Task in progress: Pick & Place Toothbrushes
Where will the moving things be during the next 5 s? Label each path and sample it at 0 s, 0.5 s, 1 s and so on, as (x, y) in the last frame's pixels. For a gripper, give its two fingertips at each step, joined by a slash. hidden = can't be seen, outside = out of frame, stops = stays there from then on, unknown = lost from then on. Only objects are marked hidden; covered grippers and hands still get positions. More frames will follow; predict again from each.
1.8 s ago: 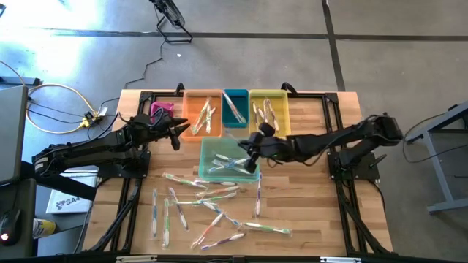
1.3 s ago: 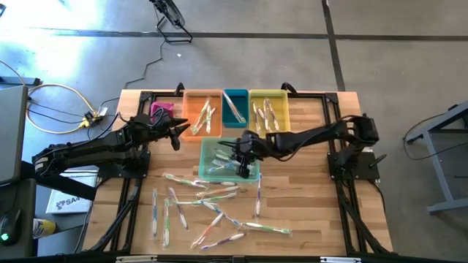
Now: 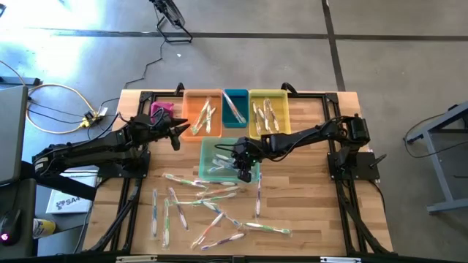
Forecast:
robot's right gripper: (233, 167)/(234, 165) (233, 164)/(233, 160) (235, 160)/(235, 157) (236, 154)/(236, 154) (241, 153)/(241, 153) (250, 155)/(250, 155) (255, 184)/(255, 184) (265, 208)/(265, 208) (265, 213)/(265, 213) (263, 221)/(263, 221) (269, 235)/(269, 235)

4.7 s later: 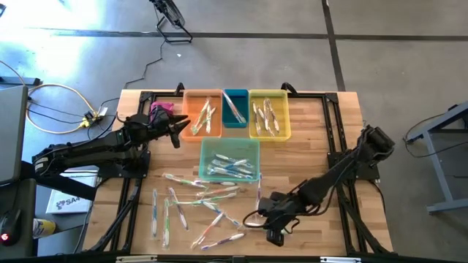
wrapped green toothbrush: (267, 229) (267, 229) (267, 229) (267, 229) (267, 229) (266, 228) (267, 227) (267, 227) (265, 224) (257, 212) (245, 192)
robot's right gripper: (264, 228)/(264, 228) (272, 238)/(272, 238) (275, 235)/(275, 235) (272, 230)/(273, 228) (271, 233)/(273, 226) (272, 233)/(274, 227) (273, 230)/(274, 227) (274, 231)/(274, 230) (273, 228)/(273, 227) (264, 214)/(264, 214) (247, 195)/(247, 195)

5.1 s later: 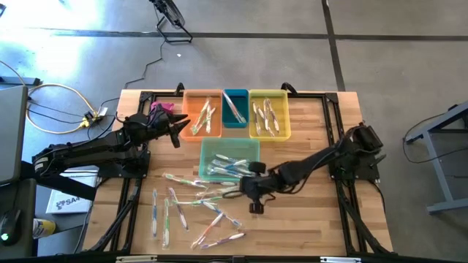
wrapped green toothbrush: (242, 188) (235, 163) (236, 136) (238, 121) (231, 122) stops
robot's left gripper: (188, 116)/(190, 120) (188, 117)/(190, 121) (190, 119)/(192, 123) (196, 114)/(198, 118) (205, 115)/(206, 120) (209, 119)/(209, 125) (222, 120)/(222, 126) (228, 119)/(228, 125) stops
robot's right gripper: (244, 191)/(244, 191) (238, 163)/(238, 163) (242, 135)/(242, 134) (243, 122)/(243, 121) (237, 121)/(237, 121) (234, 126)/(234, 126) (234, 123)/(234, 122) stops

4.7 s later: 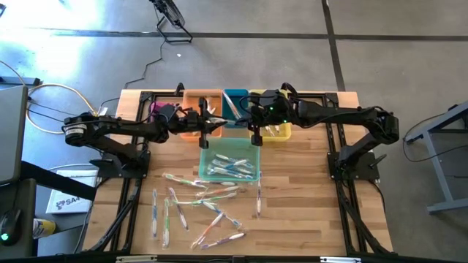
wrapped green toothbrush: (229, 122) (229, 122) (217, 106) (206, 102) (202, 110) (204, 115) (204, 116) (201, 116) stops
robot's left gripper: (228, 121)/(228, 123) (228, 120)/(228, 121) (220, 102)/(220, 103) (202, 95)/(202, 95) (201, 104)/(201, 104) (202, 109)/(203, 109) (199, 103)/(203, 106) (198, 101)/(202, 103) (198, 101)/(202, 103) (197, 100)/(202, 103) (202, 102)/(203, 102)
robot's right gripper: (236, 122)/(236, 122) (237, 127)/(237, 118) (255, 124)/(257, 112) (258, 126)/(260, 115) (257, 126)/(259, 114) (257, 126)/(259, 114) (257, 126)/(259, 114) (256, 125)/(258, 114) (254, 123)/(256, 112) (254, 118)/(257, 108) (262, 114)/(263, 109)

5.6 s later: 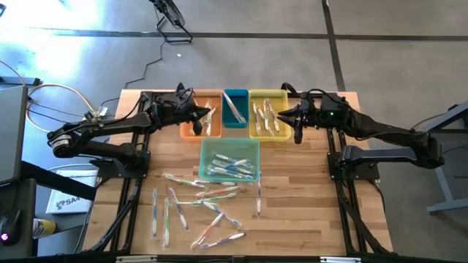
robot's left gripper: (211, 109)/(211, 109) (208, 120)/(208, 120) (199, 128)/(199, 128) (194, 134)/(194, 134) (195, 140)/(195, 140) (193, 147)/(193, 147) (190, 160)/(190, 160) (186, 172)/(186, 172) (186, 167)/(186, 173) (185, 169)/(186, 176) (185, 175)/(185, 182)
robot's right gripper: (277, 117)/(278, 114) (276, 123)/(276, 121) (275, 129)/(275, 126) (275, 129)/(275, 126) (269, 132)/(269, 129) (267, 128)/(268, 125) stops

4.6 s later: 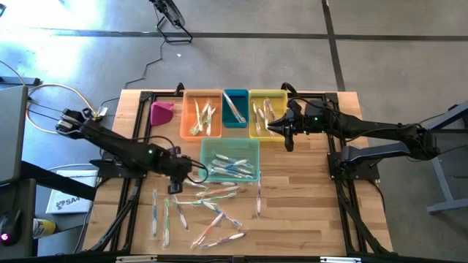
wrapped green toothbrush: (185, 181) (185, 181) (185, 181) (185, 182) (186, 183) (184, 180) (183, 170) (182, 160) (182, 148) (183, 134) (184, 123)
robot's left gripper: (186, 170)/(186, 177) (186, 177)/(186, 184) (188, 178)/(188, 185) (187, 183)/(186, 185) (186, 186)/(186, 186) (183, 185)/(183, 185) (184, 180)/(184, 180) (188, 166)/(188, 166) (188, 147)/(188, 147) (187, 134)/(187, 134) (189, 118)/(189, 118)

